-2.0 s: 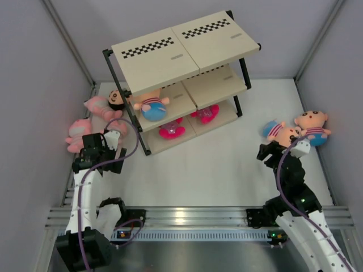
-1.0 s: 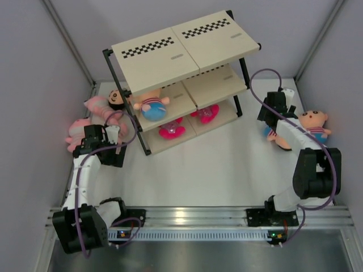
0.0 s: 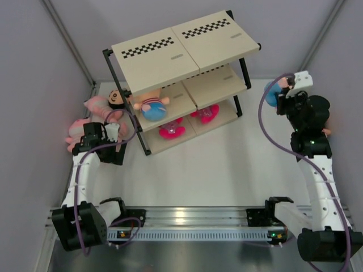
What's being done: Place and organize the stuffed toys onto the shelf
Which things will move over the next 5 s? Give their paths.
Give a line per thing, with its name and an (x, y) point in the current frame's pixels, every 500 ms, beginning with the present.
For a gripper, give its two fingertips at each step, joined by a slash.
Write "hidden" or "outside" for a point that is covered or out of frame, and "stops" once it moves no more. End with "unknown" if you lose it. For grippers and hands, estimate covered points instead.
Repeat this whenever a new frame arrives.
boy doll with striped shirt and blue shorts: (281, 92) (214, 103) (197, 93) (196, 89) (193, 88) (194, 88) (195, 86) (191, 83) stops
robot's right gripper: (277, 93)/(278, 92) (213, 109)/(213, 108) (198, 107)/(197, 101) (198, 108)/(198, 91) (200, 99)/(210, 77) (205, 95)/(218, 96) (200, 94)/(203, 94) (192, 93)/(193, 93) (197, 97)/(204, 92) (193, 100)/(200, 84) (178, 99)/(182, 84)

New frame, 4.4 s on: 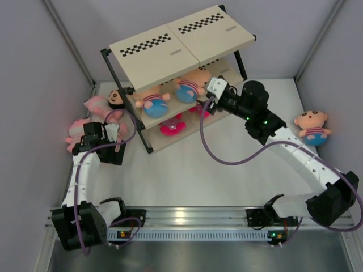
boy doll with striped shirt and blue shorts: (192, 84) (193, 84) (194, 84) (193, 82) (189, 82) (187, 85) (185, 82) stops
pink striped plush: (108, 130) (108, 130) (108, 130) (108, 134) (108, 138) stops
robot's left gripper: (102, 158)/(121, 161) (101, 158)/(121, 161) (101, 158)/(120, 162) (98, 158)/(118, 162) (95, 153)/(115, 157) (94, 151)/(114, 157) (95, 152)/(114, 157) (94, 151)/(114, 156) (97, 150)/(116, 155) stops
robot's right gripper: (196, 99)/(204, 84) (178, 101)/(182, 85) (188, 93)/(188, 92) (197, 90)/(196, 89) (194, 92)/(193, 92) (191, 95)/(191, 94) (196, 101)/(190, 90) (210, 104)/(218, 81) (283, 104)/(302, 114) (314, 131)/(318, 149) (315, 135)/(316, 139)

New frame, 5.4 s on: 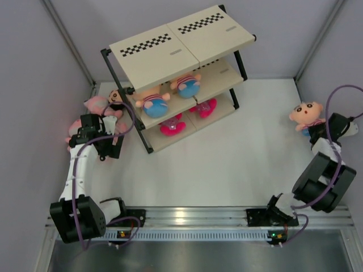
boy doll with striped shirt and blue shorts: (308, 118) (262, 90) (230, 74) (218, 69) (213, 66) (210, 67) stops
pink striped plush: (108, 139) (108, 139) (108, 139) (108, 139) (108, 139) (108, 139) (107, 139) (111, 141) (123, 145) (141, 157) (146, 161)
robot's left gripper: (98, 151)/(118, 155) (99, 151)/(118, 155) (99, 150)/(118, 155) (98, 150)/(118, 155) (98, 150)/(118, 155) (85, 144)/(105, 146) (101, 145)/(118, 147) (107, 145)/(107, 145) (117, 155)/(117, 155) (133, 161)/(133, 161) (136, 164)/(136, 164)
robot's right gripper: (312, 129)/(312, 129) (277, 100)/(278, 100) (235, 84)/(235, 84) (223, 75)/(225, 78) (221, 70)/(226, 78) (233, 60)/(240, 68) (243, 65)/(252, 71) (240, 74)/(251, 76) (200, 117)/(205, 104) (160, 146)/(162, 131) (170, 160)/(168, 141)

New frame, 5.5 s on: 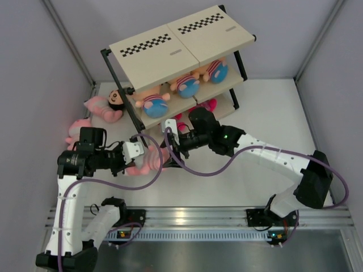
pink striped plush: (145, 161) (160, 166) (205, 86) (211, 5) (210, 13) (211, 16) stops
pink striped plush: (103, 109) (103, 109) (103, 109) (103, 109) (103, 109) (103, 109) (103, 109) (103, 109) (104, 110) (110, 120) (122, 133)
black-haired doll: (118, 100) (118, 100) (118, 100) (118, 100) (118, 100) (118, 100) (118, 100) (118, 100) (120, 101) (120, 105) (121, 107)
robot's left gripper: (135, 164)/(135, 164) (132, 153)/(138, 170) (118, 151)/(133, 168) (112, 156)/(129, 168) (105, 153)/(124, 164) (91, 140)/(110, 146) (95, 112)/(113, 115) (97, 115)/(114, 119) (109, 115)/(109, 115) (107, 124)/(107, 124) (115, 141)/(115, 141)
robot's right gripper: (162, 166)/(160, 149) (167, 160)/(167, 160) (221, 92)/(221, 91) (221, 14)/(221, 13) (215, 30)/(224, 16) (219, 35)/(240, 8) (226, 48)/(248, 20) (227, 60)/(249, 33) (230, 69)/(252, 42) (221, 81)/(240, 53) (160, 138)/(162, 106)

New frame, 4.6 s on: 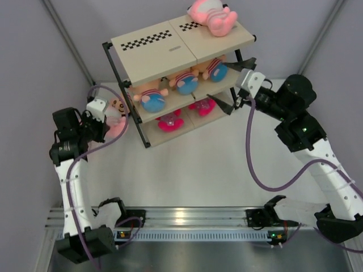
pink striped plush: (112, 123) (126, 137) (132, 140) (133, 125) (167, 48) (174, 26) (167, 33) (164, 36) (162, 36) (166, 33) (177, 25)
robot's left gripper: (109, 127)/(109, 127) (118, 147)/(118, 147) (127, 153)/(127, 153) (117, 143)/(137, 165) (104, 140)/(127, 153) (105, 140)/(128, 152) (105, 140)/(127, 152) (102, 144)/(124, 153) (100, 143)/(123, 150) stops
robot's right gripper: (207, 93)/(222, 63) (143, 154)/(143, 123) (136, 164)/(135, 138) (140, 145)/(140, 143) (185, 57)/(185, 55) (176, 47)/(176, 42) (179, 52)/(183, 30) (225, 49)/(244, 28) (183, 46)/(199, 34) (171, 46)/(177, 43) (189, 29)/(192, 27)

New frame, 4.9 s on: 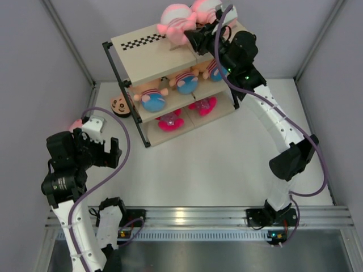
boy doll with striped shirt and blue shorts: (210, 66) (210, 66) (210, 66) (210, 66) (210, 66) (210, 66) (210, 66) (209, 69) (210, 73) stops
pink striped plush: (213, 16) (213, 16) (213, 16) (213, 16) (213, 16) (213, 16) (213, 16) (213, 19) (214, 23) stops
pink striped plush: (177, 24) (174, 28) (172, 30) (171, 30) (171, 30) (171, 30) (171, 30) (169, 33) (169, 36) stops
pink striped plush: (79, 135) (79, 135) (79, 135) (79, 135) (79, 135) hidden hidden (80, 135) (80, 135) (84, 129) (90, 115)
robot's left gripper: (98, 144)/(121, 150) (99, 146)/(121, 152) (96, 147)/(118, 152) (95, 146)/(117, 150) (85, 152)/(107, 153) (79, 153)/(100, 152) (76, 154)/(97, 152) (73, 150)/(93, 148) (70, 150)/(89, 148) (86, 149)/(86, 149) (90, 137)/(91, 137)
robot's right gripper: (185, 32)/(188, 30) (184, 40)/(186, 38) (180, 49)/(190, 39) (225, 56)/(244, 43) (254, 75)/(265, 74) (240, 66)/(251, 63) (238, 69)/(241, 68) (239, 74)/(242, 73) (240, 79)/(243, 77) (243, 86)/(255, 81) (223, 96)/(237, 85)

